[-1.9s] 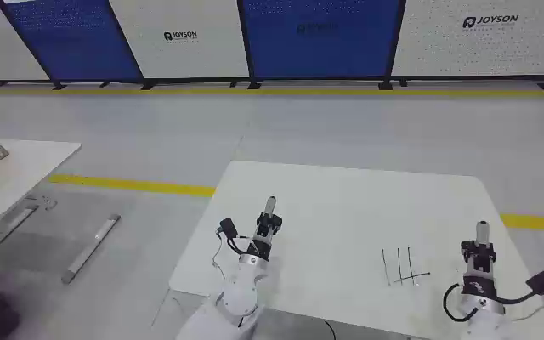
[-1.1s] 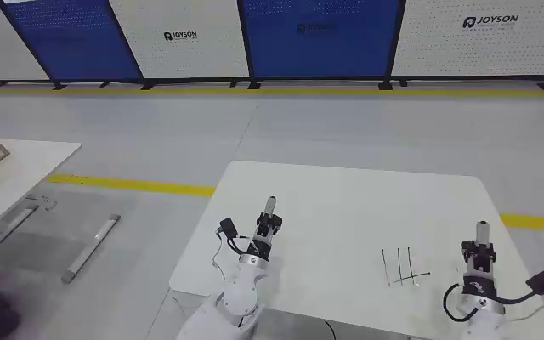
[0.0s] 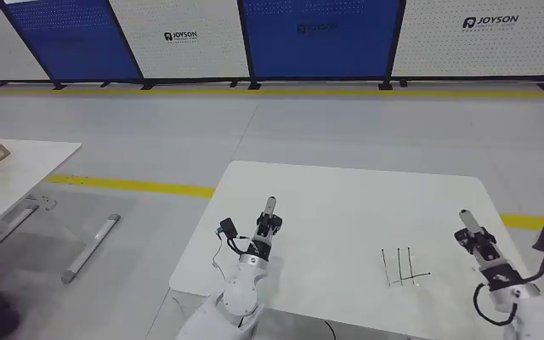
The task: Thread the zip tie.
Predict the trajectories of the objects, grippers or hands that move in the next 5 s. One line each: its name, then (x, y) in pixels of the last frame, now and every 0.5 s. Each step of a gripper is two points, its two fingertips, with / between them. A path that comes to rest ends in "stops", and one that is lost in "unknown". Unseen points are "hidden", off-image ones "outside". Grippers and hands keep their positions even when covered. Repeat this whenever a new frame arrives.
robot's right gripper: (464, 212)/(464, 228) (439, 215)/(437, 240) (439, 215)/(437, 239) (443, 232)/(443, 262) (443, 236)/(444, 267) (427, 247)/(435, 275) (429, 247)/(439, 275) (419, 256)/(429, 283) (422, 251)/(433, 281) (418, 260)/(425, 280) (421, 263)/(427, 280)

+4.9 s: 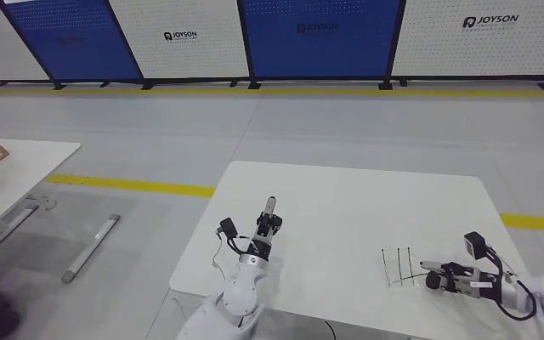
black zip tie: (412, 277) (411, 277) (413, 276) (424, 268) (415, 267) (378, 240) (362, 233) (349, 226) (344, 224) (338, 226) (336, 226)
robot's left gripper: (274, 215)/(273, 196) (274, 215)/(273, 196) (274, 215)/(273, 196) (274, 215)/(273, 196) (274, 215)/(273, 196) (274, 215)/(273, 196) (281, 214)/(283, 198) (305, 225)/(320, 218) (322, 243)/(334, 237) (329, 240)/(332, 227) (332, 239)/(333, 221)
robot's right gripper: (421, 262)/(427, 280) (423, 267)/(425, 275) (425, 272)/(425, 272) (442, 266)/(442, 266) (433, 266)/(432, 266) (395, 239)/(394, 239) (386, 231)/(386, 231) (363, 227)/(363, 228) (353, 227)/(353, 227) (349, 227)/(349, 228) (347, 227)/(347, 227)

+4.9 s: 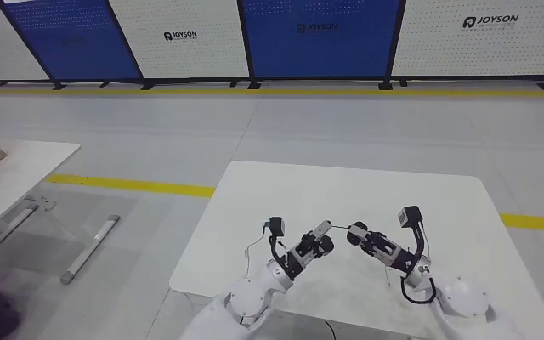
black zip tie: (336, 226) (336, 226) (336, 226) (335, 226) (333, 226) (326, 228) (314, 230) (314, 224) (301, 211) (302, 227) (305, 223)
robot's left gripper: (329, 238)/(329, 221) (335, 237)/(335, 216) (335, 234)/(334, 216) (341, 225)/(341, 220) (340, 223)/(340, 223) (337, 222)/(337, 222) (321, 228)/(321, 227) (320, 220)/(320, 220) (307, 207)/(307, 207) (308, 224)/(308, 224) (317, 223)/(317, 223)
robot's right gripper: (347, 227)/(347, 227) (347, 227)/(347, 227) (349, 227)/(349, 227) (348, 227)/(348, 227) (348, 227)/(348, 227) (352, 222)/(349, 231) (380, 215)/(365, 234) stops

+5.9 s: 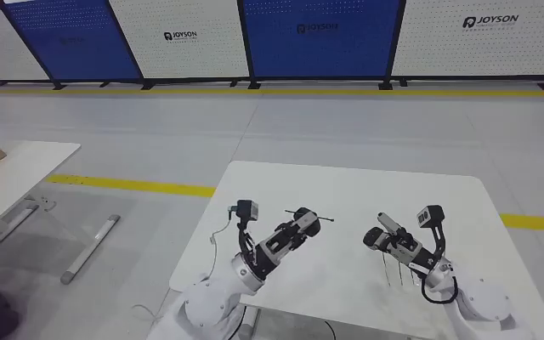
black zip tie: (309, 216) (311, 238) (314, 242) (322, 249) stops
robot's left gripper: (317, 212)/(317, 212) (317, 237)/(317, 237) (321, 240)/(321, 240) (329, 247)/(329, 247) stops
robot's right gripper: (380, 215)/(365, 234) (380, 215)/(365, 234) (380, 215)/(365, 234) (380, 215)/(365, 234) (378, 217)/(370, 234) (381, 225)/(394, 243) (385, 248)/(399, 253) (380, 260)/(404, 258) (377, 273)/(418, 260) (378, 273)/(417, 260) (375, 262)/(419, 256)

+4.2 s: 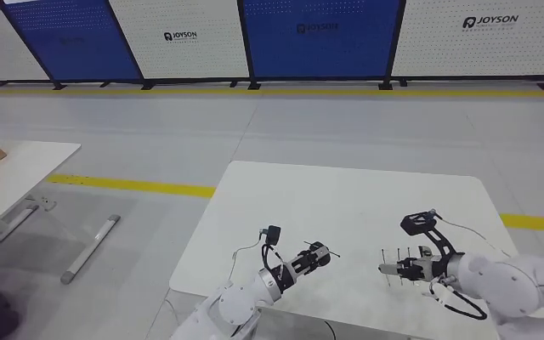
robot's right gripper: (379, 270)/(421, 257) (376, 264)/(418, 256) (374, 264)/(418, 259) (370, 261)/(415, 255) (379, 265)/(429, 262) (378, 263)/(428, 258) (378, 265)/(429, 256) (386, 267)/(426, 262) (387, 267)/(418, 264) (387, 265)/(411, 263) (389, 265)/(404, 264)

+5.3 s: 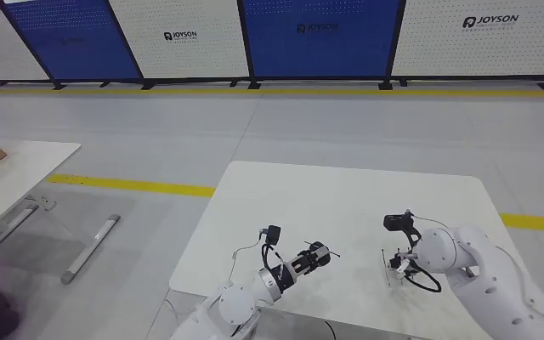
black zip tie: (400, 266) (400, 266) (398, 267) (409, 259) (411, 253) (410, 245) (409, 236) (408, 227) (408, 227) (408, 227) (398, 225)
robot's right gripper: (387, 268)/(404, 267) (389, 267)/(404, 266) (394, 266)/(395, 266) (406, 259)/(406, 259) (409, 249)/(409, 249) (406, 218)/(406, 218) (405, 220)/(405, 220) (405, 220)/(405, 220) (405, 220)/(405, 220) (405, 220)/(405, 220) (394, 218)/(394, 218)

